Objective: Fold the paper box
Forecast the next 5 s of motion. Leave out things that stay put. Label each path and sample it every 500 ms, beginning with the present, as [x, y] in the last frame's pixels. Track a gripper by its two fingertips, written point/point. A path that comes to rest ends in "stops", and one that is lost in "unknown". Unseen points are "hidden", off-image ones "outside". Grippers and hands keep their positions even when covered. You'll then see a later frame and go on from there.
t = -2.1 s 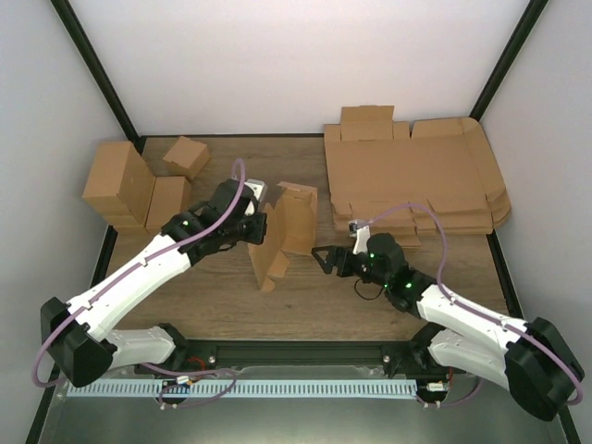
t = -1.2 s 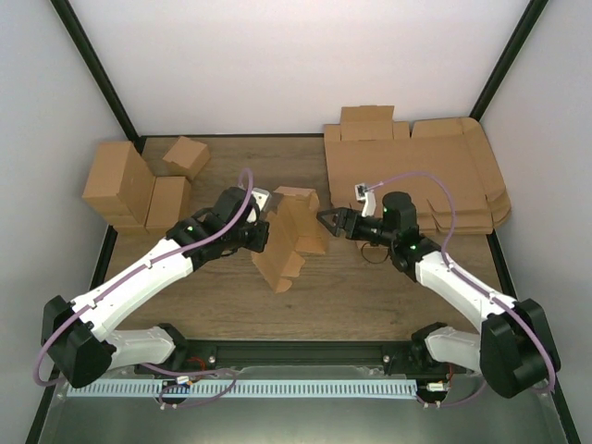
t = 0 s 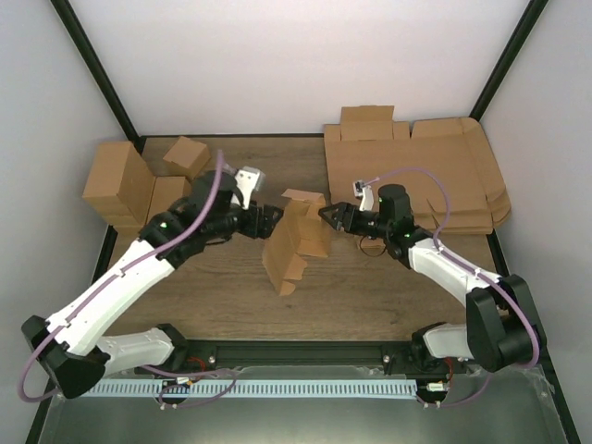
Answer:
robot's left gripper: [256, 204]/[282, 212] [250, 202]/[265, 200] [270, 211]/[280, 209] [277, 216]/[286, 214] stops
robot's right gripper: [320, 212]/[333, 216] [321, 216]/[334, 220] [320, 217]/[333, 221] [320, 218]/[333, 221] [320, 219]/[334, 222] [321, 220]/[336, 222] [326, 202]/[341, 201] [312, 193]/[327, 186] [301, 206]/[312, 196] [300, 214]/[314, 201] [303, 211]/[320, 197]

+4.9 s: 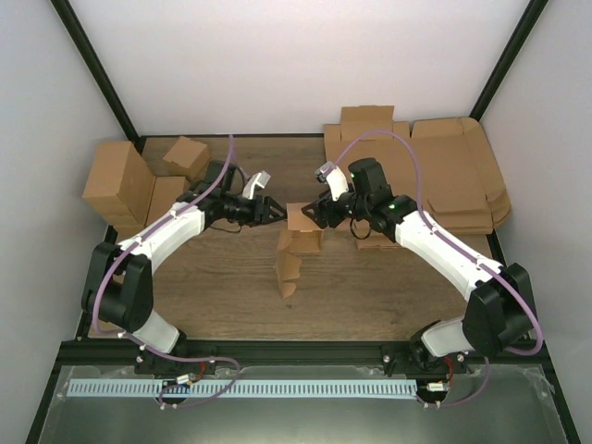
brown cardboard box with lid flap: [297, 242] [296, 241] [295, 241] [294, 241] [290, 240] [287, 240] [286, 241] [285, 241] [284, 241] [286, 243] [288, 249]
robot's left gripper: [279, 217]/[288, 215] [269, 209]/[284, 208] [276, 224]/[307, 238] [268, 227]/[297, 242] [268, 234]/[282, 241] [269, 238]/[272, 240] [266, 235]/[266, 235] [265, 234]/[265, 234] [269, 232]/[269, 232] [273, 229]/[273, 229] [283, 217]/[283, 217]
robot's right gripper: [303, 211]/[320, 197] [301, 212]/[318, 199] [299, 212]/[316, 200] [298, 212]/[315, 200] [298, 210]/[315, 198] [296, 206]/[314, 194] [291, 212]/[307, 198] [291, 217]/[306, 202] [292, 221]/[308, 202] [296, 218]/[312, 200] [302, 216]/[313, 203]

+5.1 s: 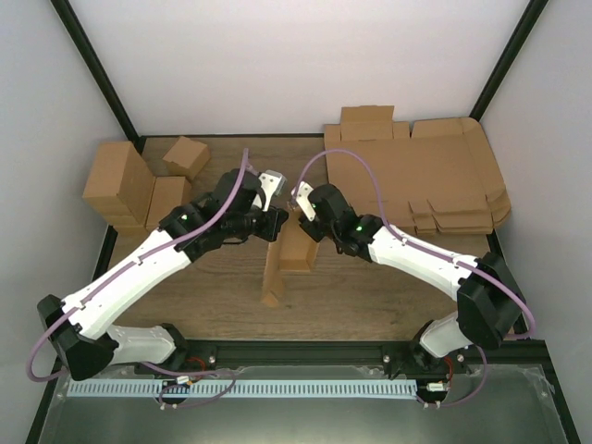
brown cardboard box with lid flap: [289, 252] [272, 248] [277, 250] [282, 269] [284, 272] [290, 273] [289, 274] [284, 276] [278, 277] [279, 278] [281, 280]
robot's left gripper: [286, 214]/[286, 214] [270, 190]/[296, 197] [237, 182]/[268, 189] [223, 223]/[249, 216] [234, 236]/[257, 227] [242, 237]/[263, 229] [255, 245]/[273, 239] [269, 255]/[285, 250] stops
robot's right gripper: [303, 214]/[312, 204] [304, 221]/[309, 216] [314, 259]/[320, 257] [317, 276]/[324, 274] [319, 278]/[329, 274] [318, 269]/[330, 263] [318, 279]/[331, 273] [312, 275]/[317, 272] [310, 276]/[316, 272] [308, 278]/[320, 272] [308, 282]/[323, 276]

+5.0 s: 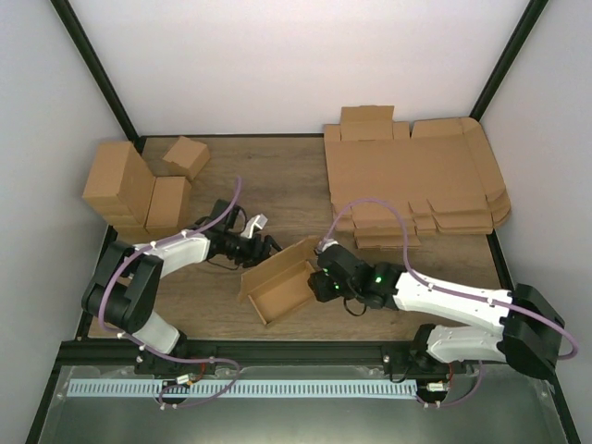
brown cardboard box with lid flap: [281, 280] [282, 281] [280, 282] [282, 272] [282, 268] [283, 267] [286, 266] [288, 267] [288, 267] [288, 267] [296, 266]
robot's left gripper: [271, 260]/[285, 255] [273, 262]/[284, 259] [257, 257]/[257, 257] [259, 272]/[259, 272] [257, 252]/[257, 252] [266, 248]/[266, 248] [273, 248]/[273, 248] [258, 238]/[273, 237] [266, 252]/[300, 259] [277, 260]/[308, 268] [299, 260]/[299, 260]
robot's right gripper: [309, 283]/[324, 278] [328, 312]/[330, 312] [311, 291]/[311, 291] [305, 260]/[305, 260] [314, 252]/[315, 252] [310, 251]/[311, 251] [307, 249]/[307, 249] [325, 251]/[326, 251] [324, 239]/[326, 238] [345, 231]/[348, 231] [348, 231]/[351, 231]

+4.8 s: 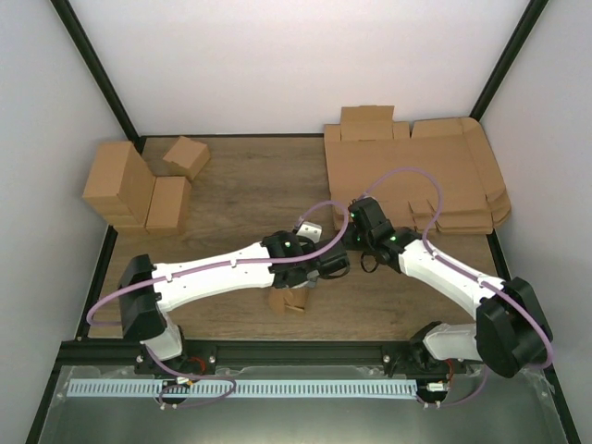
brown cardboard box with lid flap: [291, 266] [304, 264] [307, 266] [300, 273] [293, 279] [287, 278] [287, 279] [282, 263] [291, 237] [290, 235] [286, 233]
robot's left gripper: [296, 261]/[296, 261] [302, 253]/[302, 253] [298, 251]/[298, 251] [285, 253]/[285, 253] [275, 261]/[275, 261] [273, 261]/[273, 261] [273, 259]/[273, 259] [255, 231]/[285, 251] [211, 219]/[245, 222] [219, 214]/[250, 224] [223, 210]/[246, 221]
robot's right gripper: [348, 231]/[352, 231] [349, 236]/[354, 235] [329, 256]/[353, 236] [313, 253]/[331, 224] [314, 257]/[327, 226] [311, 251]/[315, 236] [314, 251]/[316, 246] [319, 241]/[320, 240] [328, 238]/[328, 237] [331, 236]/[332, 235] [332, 231]/[333, 231]

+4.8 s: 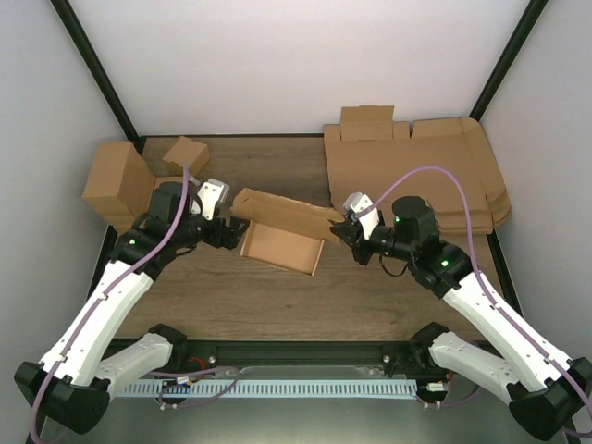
brown cardboard box with lid flap: [286, 230] [285, 239] [284, 238] [284, 236] [285, 233] [283, 235] [281, 237] [281, 235] [278, 243] [274, 254] [272, 259]
robot's left gripper: [219, 211]/[249, 223] [235, 213]/[246, 219] [237, 217]/[245, 222] [242, 220]/[242, 220] [247, 225]/[247, 225] [251, 223]/[251, 223] [248, 228]/[248, 228] [239, 233]/[252, 229] [223, 226]/[254, 222] [255, 218]/[275, 226] [264, 231]/[278, 240]
robot's right gripper: [332, 228]/[333, 227] [331, 233]/[332, 232] [329, 233]/[330, 232] [327, 231]/[328, 230] [322, 224]/[323, 223] [316, 221]/[317, 221] [311, 222]/[312, 222] [313, 228]/[314, 228] [311, 230]/[312, 230] [301, 235]/[302, 235] [295, 235]/[296, 235]

